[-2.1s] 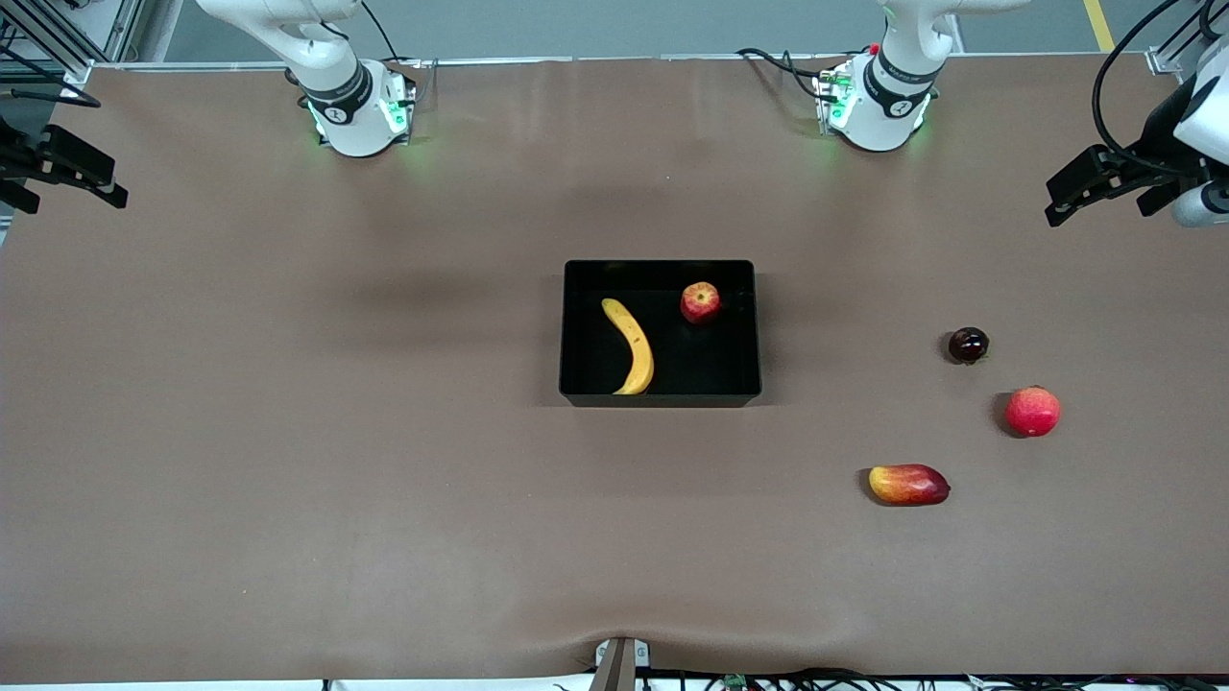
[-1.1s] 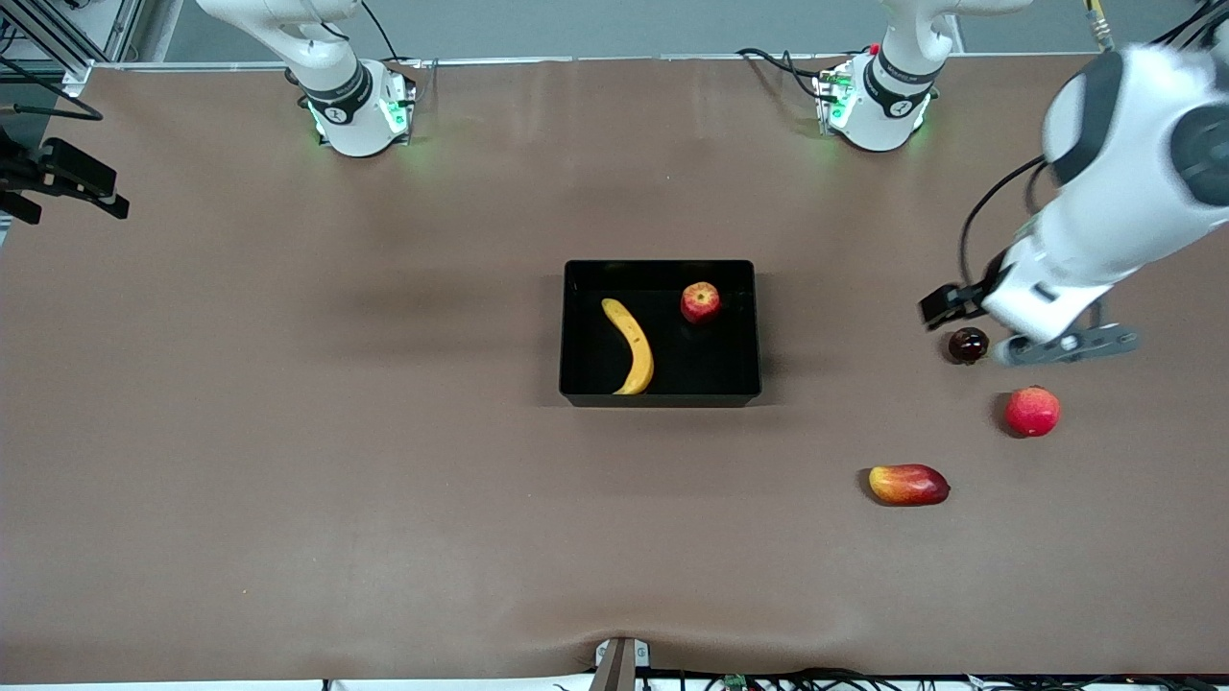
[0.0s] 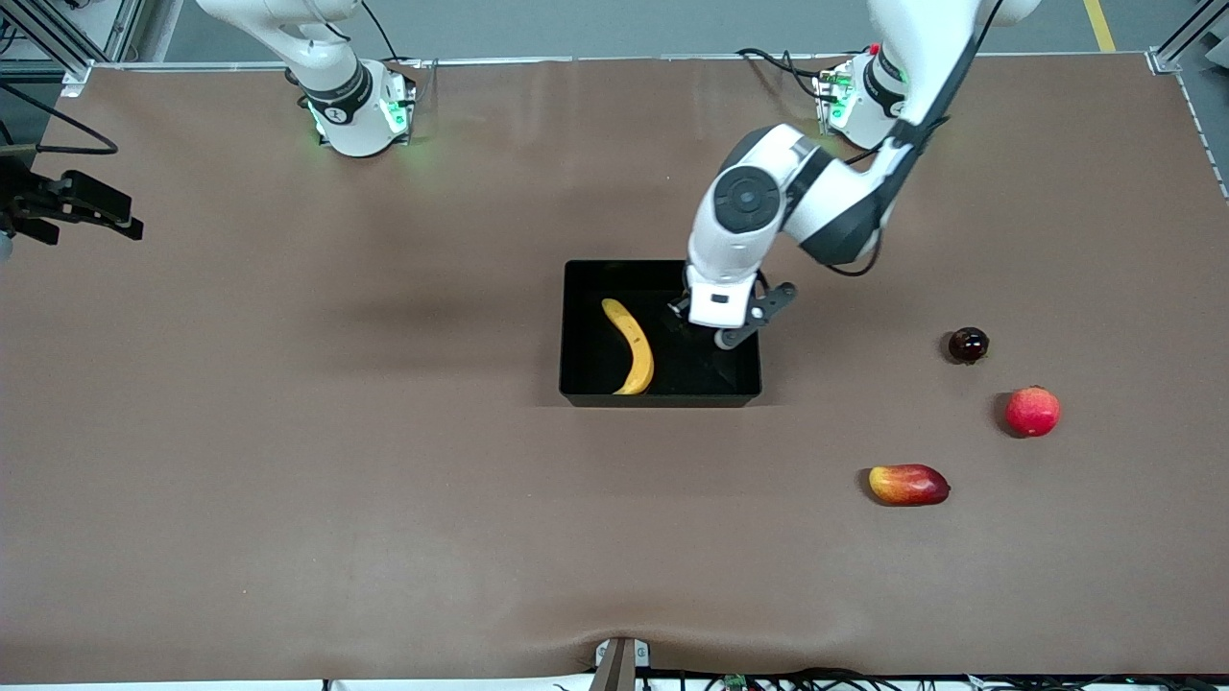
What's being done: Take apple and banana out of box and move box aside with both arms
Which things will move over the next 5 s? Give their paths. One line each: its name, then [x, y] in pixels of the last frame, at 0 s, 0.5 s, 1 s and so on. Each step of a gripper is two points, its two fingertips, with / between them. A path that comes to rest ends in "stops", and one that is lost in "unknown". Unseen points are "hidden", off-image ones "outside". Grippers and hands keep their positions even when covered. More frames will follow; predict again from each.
red-yellow apple: hidden hidden hidden hidden hidden hidden [791, 357] [874, 388] [933, 419] [935, 436] [932, 442]
robot's left gripper: [680, 321]/[722, 289] [678, 324]/[719, 294] [670, 317]/[711, 289] [675, 318]/[716, 292] [684, 314]/[713, 295] [689, 321]/[720, 300] [778, 367]/[814, 343] [870, 400]/[909, 382] [926, 432]/[965, 417] [923, 449]/[961, 438] [920, 449]/[957, 438]
robot's right gripper: [61, 237]/[139, 232] [58, 236]/[136, 232] [58, 236]/[136, 232] [58, 236]/[136, 232] [75, 250]/[150, 246] [82, 250]/[156, 246] [117, 245]/[190, 240] [214, 265]/[281, 257] [321, 291]/[385, 281] [310, 294]/[374, 285] [287, 310]/[351, 307]

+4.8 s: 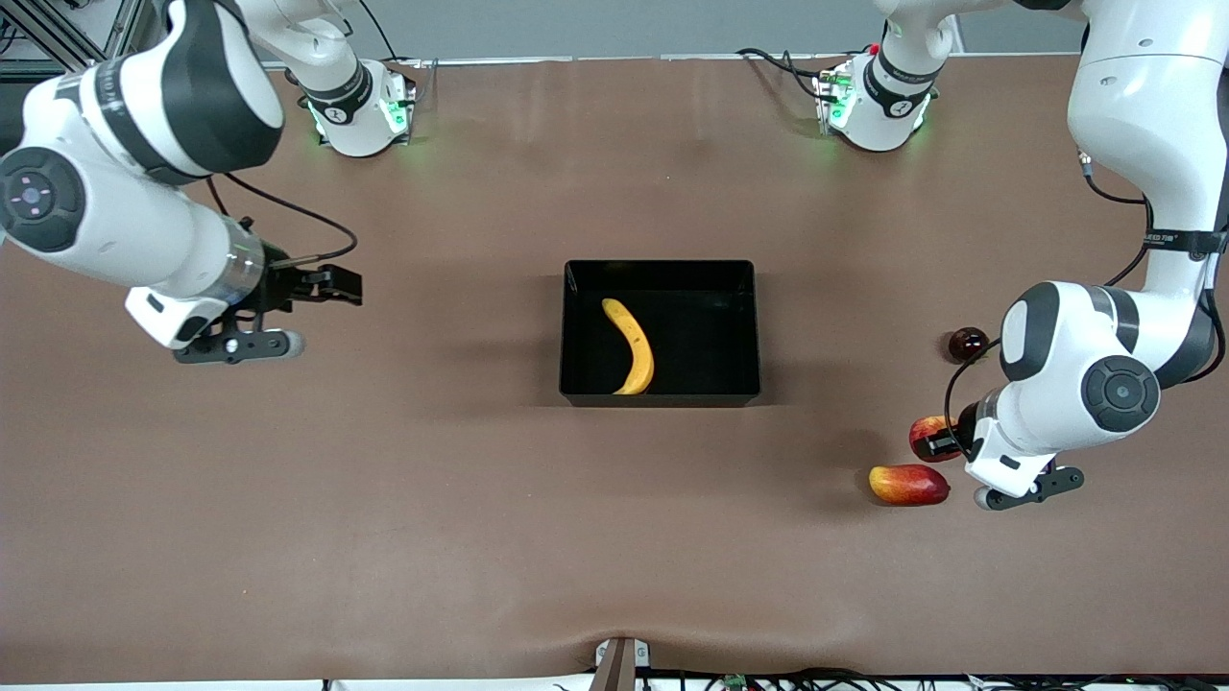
red-yellow apple: [933, 438] [932, 448] [983, 470] [990, 487] [1000, 493] [1005, 501] stops
robot's left gripper: [923, 449]/[961, 437] [916, 458]/[952, 447] [979, 482]/[1015, 468] [981, 500]/[1014, 486] [991, 504]/[1027, 491] [1017, 502]/[1073, 484] [1049, 457]/[1120, 439] [1063, 373]/[1143, 353] [1047, 279]/[1131, 261] [942, 239]/[1020, 230] [804, 287]/[871, 279]

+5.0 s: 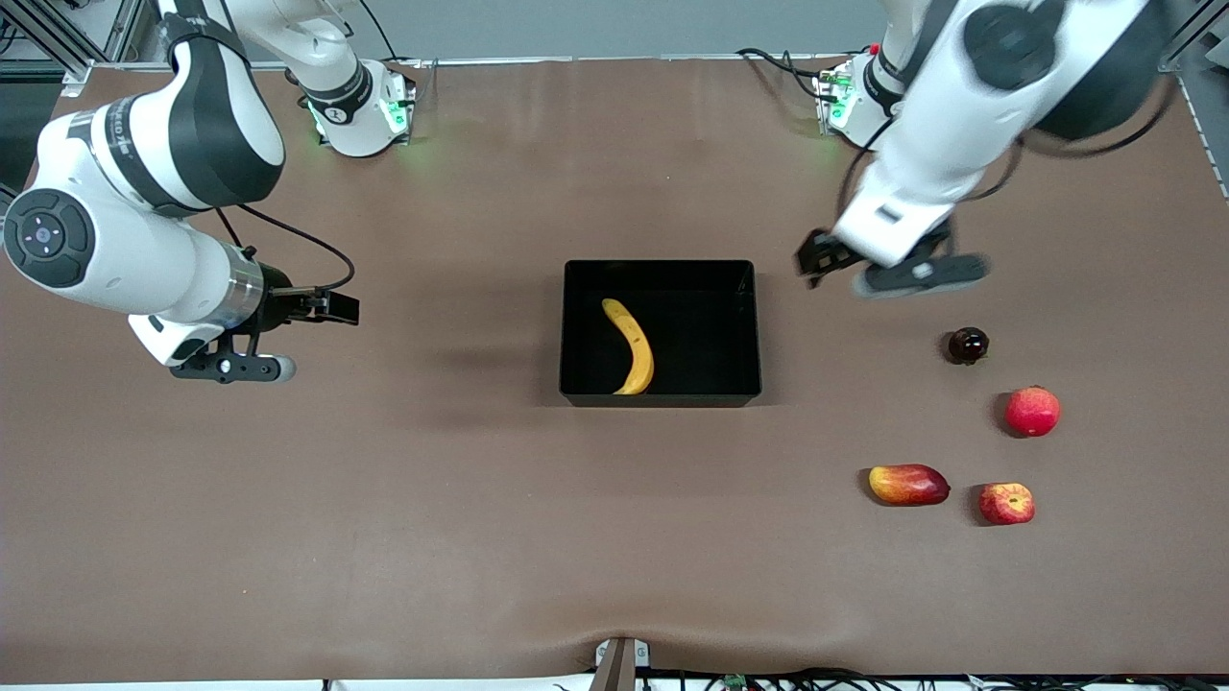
yellow banana: [632, 347] [632, 347] [632, 347] [630, 351] [624, 358] [618, 366] [691, 378] [803, 393] [897, 409] [918, 412] [937, 414]
robot's left gripper: [810, 284]/[878, 276] [675, 332]/[732, 325] [613, 339]/[664, 333] [601, 350]/[649, 344] [611, 351]/[635, 350] [615, 361]/[634, 359] [651, 378]/[673, 375] [804, 398]/[826, 392] [898, 410]/[915, 398] [929, 411]/[943, 397] [935, 411]/[948, 397]
robot's right gripper: [291, 316]/[353, 317] [294, 316]/[356, 317] [299, 317]/[361, 318] [300, 316]/[362, 317] [300, 316]/[362, 317] [301, 316]/[362, 317] [317, 312]/[378, 315] [451, 304]/[509, 303] [546, 315]/[597, 313] [580, 319]/[612, 317] [578, 321]/[580, 321]

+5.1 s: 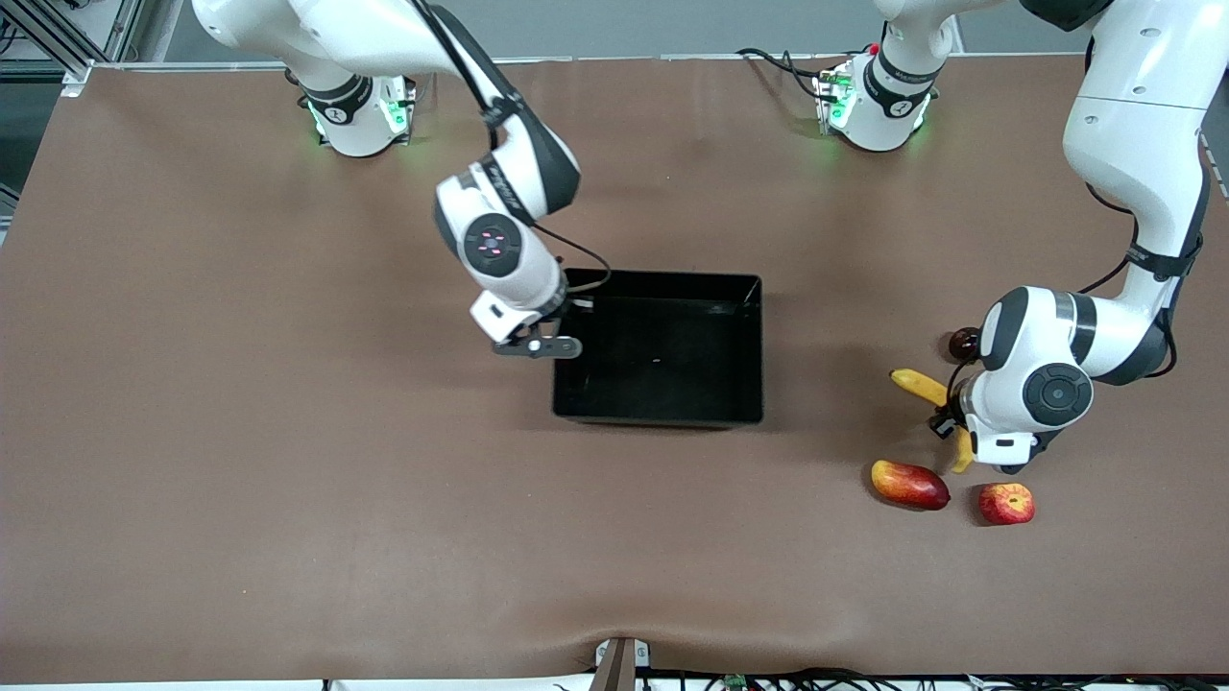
black box: [659, 347] [546, 364] [385, 376] [274, 382] [252, 384] stops
robot's left gripper: [939, 412]/[953, 397] [956, 435]/[995, 399] [939, 423]/[993, 392] [990, 358]/[1065, 341] [1063, 280]/[1147, 269] [1065, 250]/[1150, 236] [1052, 257]/[1133, 245] [1048, 258]/[1129, 246] [1055, 252]/[1136, 238] [1057, 258]/[1137, 243] [1019, 272]/[1098, 260]
robot's right gripper: [565, 319]/[567, 319] [457, 315]/[459, 315] [298, 322]/[301, 322] [192, 341]/[194, 341] [174, 349]/[176, 349] [186, 352]/[188, 352] [179, 354]/[196, 354] [88, 410]/[146, 396] [131, 402]/[198, 387] [72, 330]/[150, 317] [53, 309]/[133, 296]

